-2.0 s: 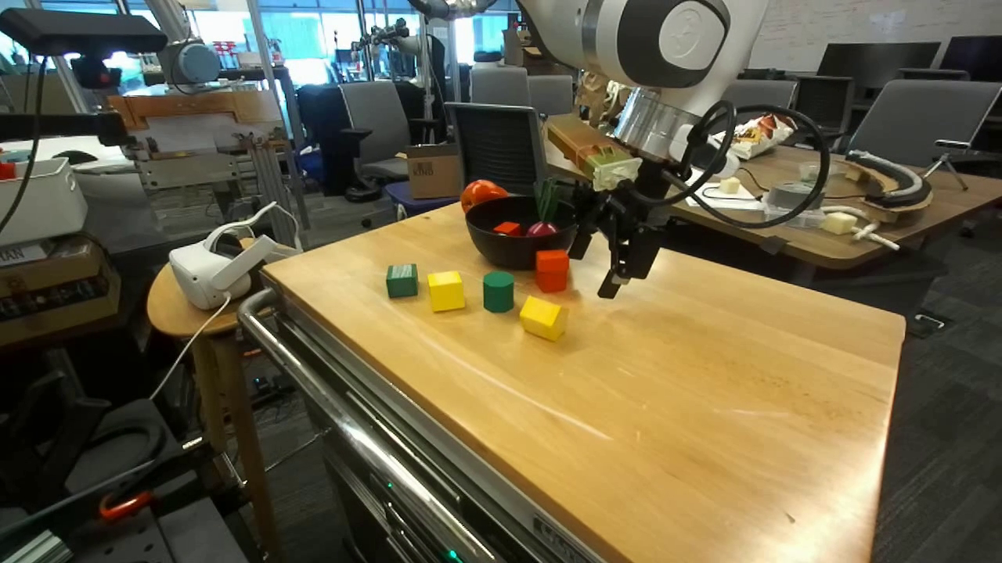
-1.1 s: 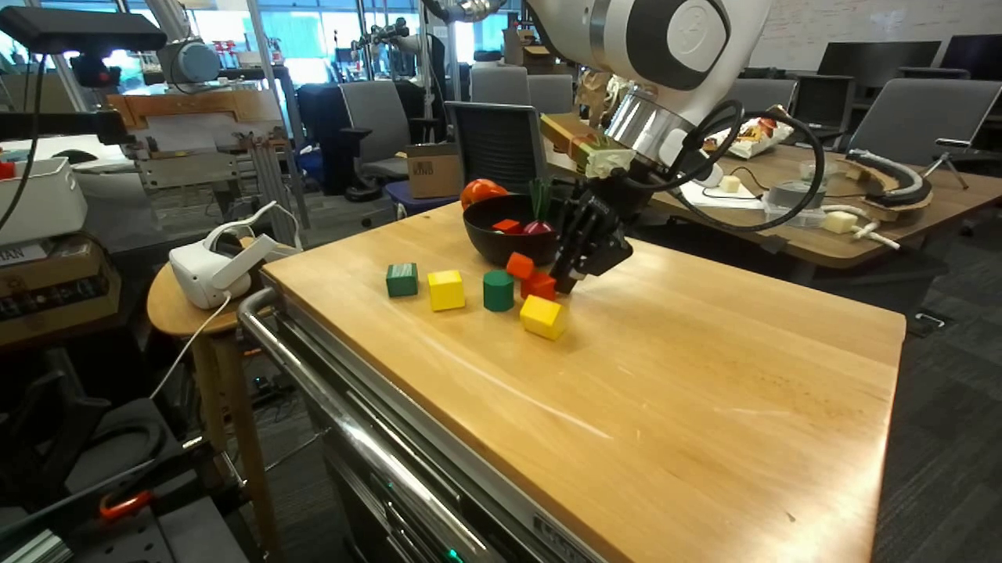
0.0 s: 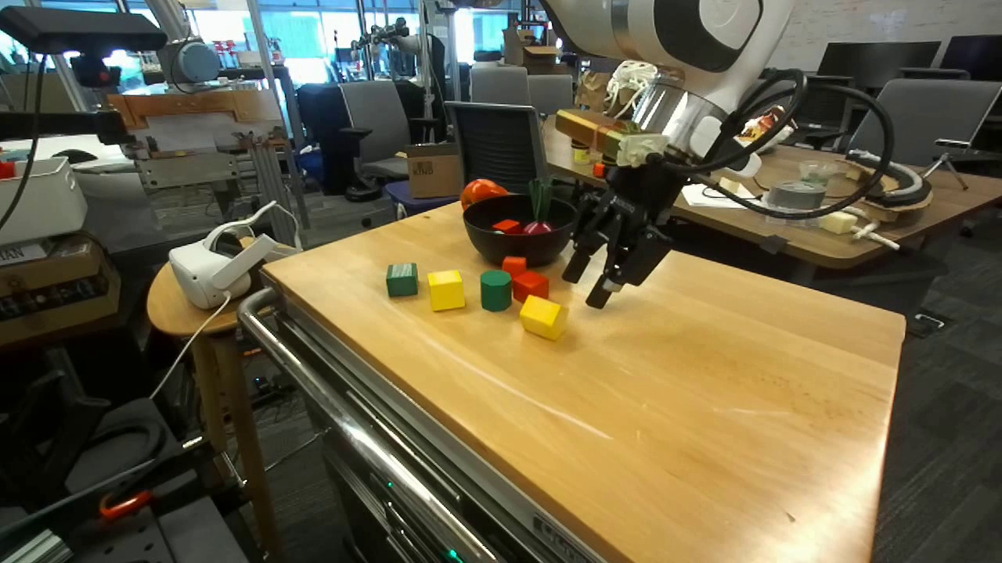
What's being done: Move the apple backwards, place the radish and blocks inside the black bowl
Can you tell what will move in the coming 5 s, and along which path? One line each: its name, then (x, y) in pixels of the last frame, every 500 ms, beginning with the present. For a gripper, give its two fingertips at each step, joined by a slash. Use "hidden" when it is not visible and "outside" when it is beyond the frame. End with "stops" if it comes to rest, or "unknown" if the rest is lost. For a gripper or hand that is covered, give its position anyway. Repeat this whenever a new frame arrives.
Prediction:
yellow prism block: (543, 317) (543, 317) (543, 317) (543, 317) (543, 317) (543, 317) (543, 317) (543, 317) (544, 315) (550, 291) (553, 180)
gripper: (593, 310)/(570, 288) (600, 335)/(564, 301) (669, 350)/(599, 322) (683, 325)/(600, 306) (680, 295)/(594, 283) (654, 287)/(571, 271) (627, 306)/(548, 287) (595, 321)/(518, 298) (559, 340)/(509, 322) (567, 318)/(528, 306) (576, 191)/(536, 191)

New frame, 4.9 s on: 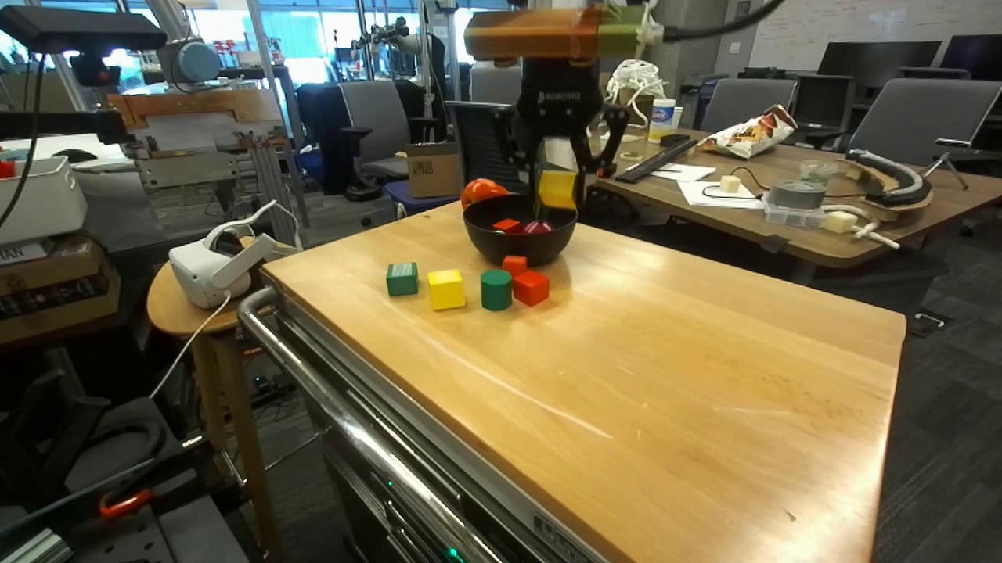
red cube: (531, 288) (531, 288) (531, 288) (531, 288) (531, 288) (531, 288) (531, 288) (531, 288) (524, 287) (513, 284) (509, 276)
yellow prism block: (557, 189) (535, 156) (531, 203) (529, 225) hidden hidden hidden hidden hidden hidden hidden
gripper: (579, 210)/(538, 208) (552, 164)/(519, 171) (549, 217)/(519, 222) (572, 212)/(516, 218) (616, 243)/(541, 238) (629, 292)/(548, 276) (593, 295)/(520, 279) (567, 287)/(497, 272) (543, 295)/(475, 278) (518, 302)/(460, 285) (500, 303)/(469, 293)

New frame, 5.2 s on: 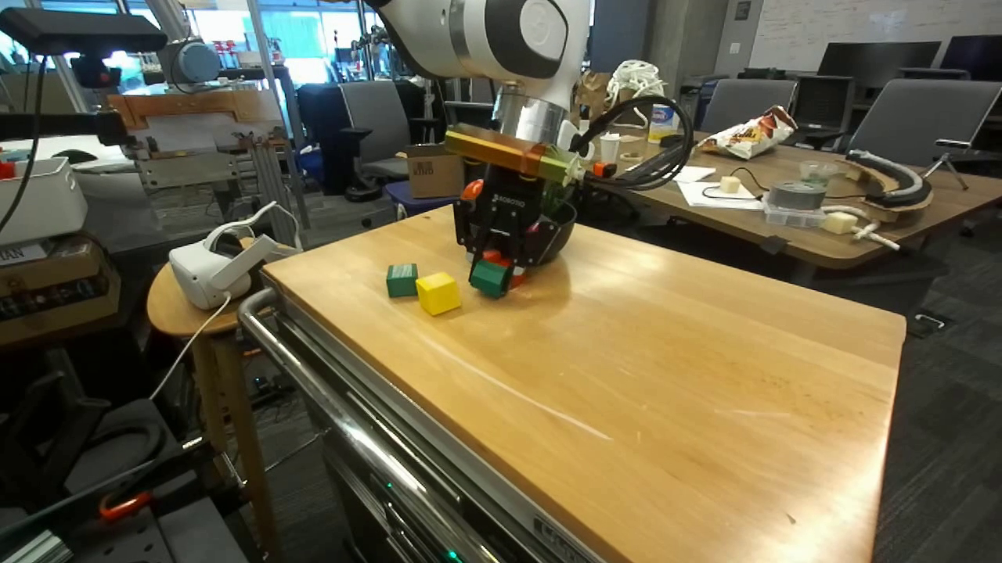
green cylinder block: (490, 278) (519, 196) (523, 197) (524, 204) (532, 227) (498, 236) stops
gripper: (504, 293)/(475, 285) (541, 209)/(509, 209) (550, 153)/(522, 165) (545, 208)/(518, 218) (549, 203)/(513, 212) (589, 199)/(524, 213) (567, 207)/(504, 210) (569, 191)/(505, 190) (568, 202)/(503, 200) (547, 210)/(476, 203) (518, 235)/(450, 219)

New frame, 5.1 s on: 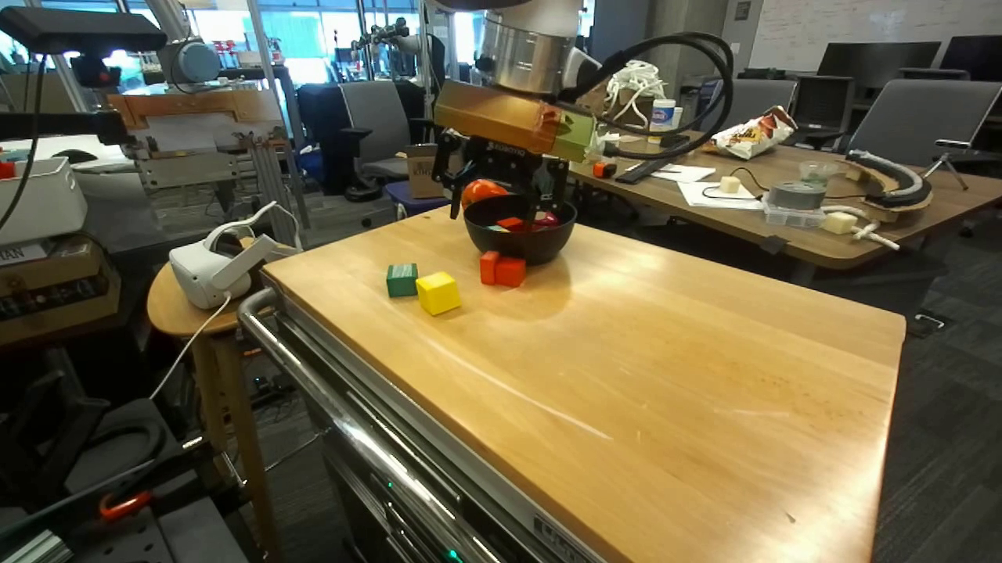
small red block: (490, 267) (490, 267) (490, 267) (491, 264) (495, 245) (490, 197) (473, 142) (492, 185) (503, 211) stops
red cube: (510, 271) (510, 271) (510, 271) (511, 266) (515, 245) (510, 195) (493, 139) (513, 186) (523, 215) stops
gripper: (523, 236)/(455, 220) (524, 239)/(462, 233) (514, 259)/(456, 254) (521, 277)/(468, 273) (524, 278)/(488, 276) (533, 195)/(495, 200) (506, 145)/(471, 153) (536, 191)/(503, 198) (544, 199)/(487, 207) (528, 203)/(459, 195) (522, 238)/(454, 227)

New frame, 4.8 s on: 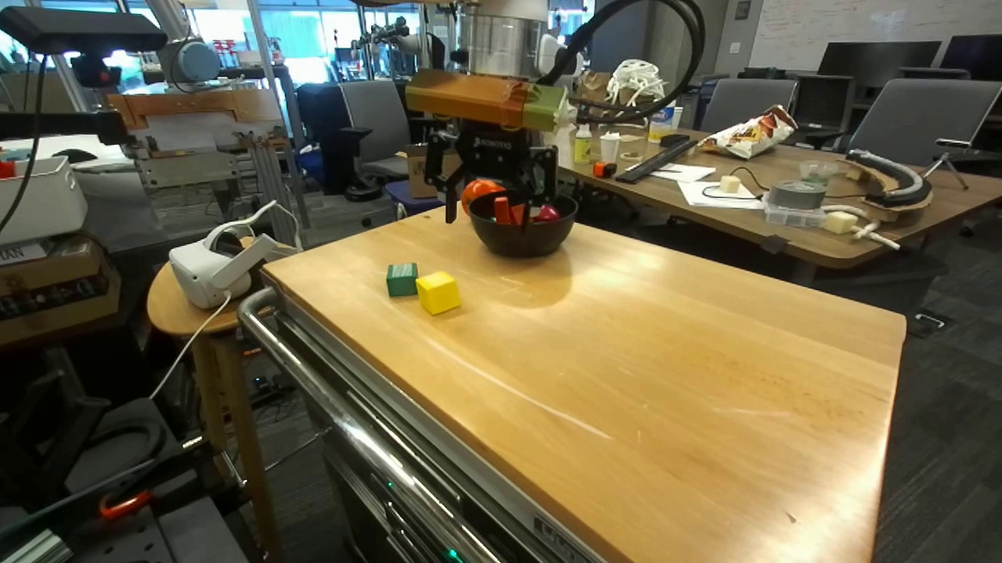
yellow cube: (438, 292) (438, 292) (438, 292) (438, 292) (438, 292) (449, 249) (464, 190) (492, 114) (521, 129) (533, 188) (533, 211)
gripper: (522, 235)/(454, 225) (501, 256)/(432, 239) (468, 262)/(397, 239) (476, 278)/(411, 272) (466, 302)/(407, 296) (463, 311)/(435, 309) (488, 246)/(461, 251) (509, 95)/(483, 112) (547, 136)/(523, 150) (549, 205)/(524, 213) (553, 197)/(512, 209)

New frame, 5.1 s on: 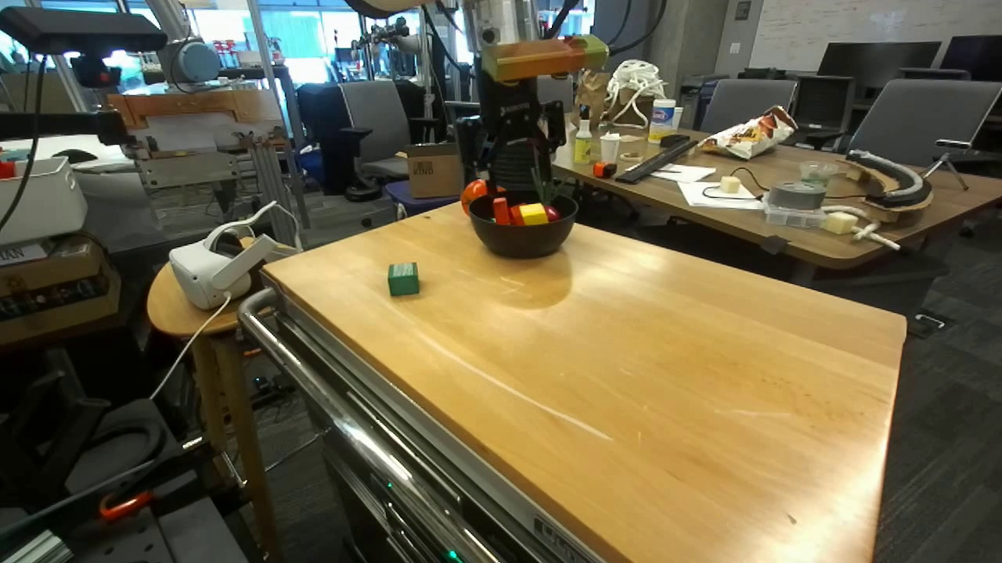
gripper: (545, 184)/(497, 198) (497, 170)/(436, 182) (459, 220)/(384, 221) (425, 249)/(344, 245) (426, 248)/(358, 253) (413, 267)/(352, 272) (399, 275)/(376, 277) (400, 280)/(380, 283) (398, 283)/(394, 284) (426, 228)/(404, 237) (447, 231)/(391, 251)

